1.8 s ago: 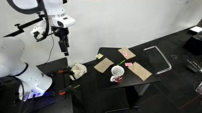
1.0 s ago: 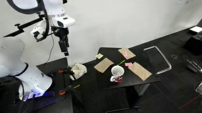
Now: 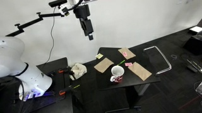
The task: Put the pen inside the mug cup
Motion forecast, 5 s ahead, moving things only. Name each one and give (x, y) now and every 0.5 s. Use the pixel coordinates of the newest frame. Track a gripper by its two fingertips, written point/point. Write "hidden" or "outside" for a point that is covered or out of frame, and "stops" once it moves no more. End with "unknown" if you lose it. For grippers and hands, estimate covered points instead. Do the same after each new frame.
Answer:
gripper: (92, 39)/(87, 36) (107, 40)/(99, 37) (111, 46)/(102, 43) (111, 49)/(102, 46) (111, 50)/(102, 46) (114, 53)/(105, 49) (119, 55)/(110, 50) (121, 58)/(113, 54) (122, 61)/(114, 56) (123, 63)/(115, 58) (122, 64)/(115, 59)

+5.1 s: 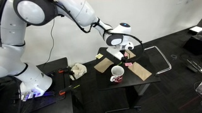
green pen: (120, 63) (120, 63) (120, 63) (120, 63) (120, 62) (118, 58) (117, 52) (115, 47) (116, 47) (122, 50) (126, 50)
gripper: (122, 64)/(115, 59) (122, 65)/(115, 59) (121, 65)/(117, 62) (120, 64)/(119, 63) (120, 63)/(119, 62) (120, 57)/(120, 57) (119, 49)/(118, 49) (116, 47)/(116, 46) (118, 47)/(117, 47) (122, 50)/(122, 49) (126, 50)/(126, 49)

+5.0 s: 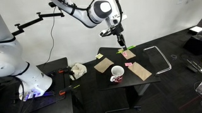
green pen: (126, 50) (125, 51) (122, 53) (121, 57) (121, 60) (120, 63) (120, 66) (120, 68) (119, 71) (119, 73) (119, 73)
gripper: (126, 50)/(126, 49) (124, 51)/(125, 51) (121, 54)/(122, 53) (117, 58)/(119, 58) (118, 63)/(119, 62) (119, 64)/(120, 64) (119, 67)/(120, 66) (119, 69)/(120, 69) (117, 69)/(121, 69) (114, 66)/(125, 66) (115, 54)/(128, 54)

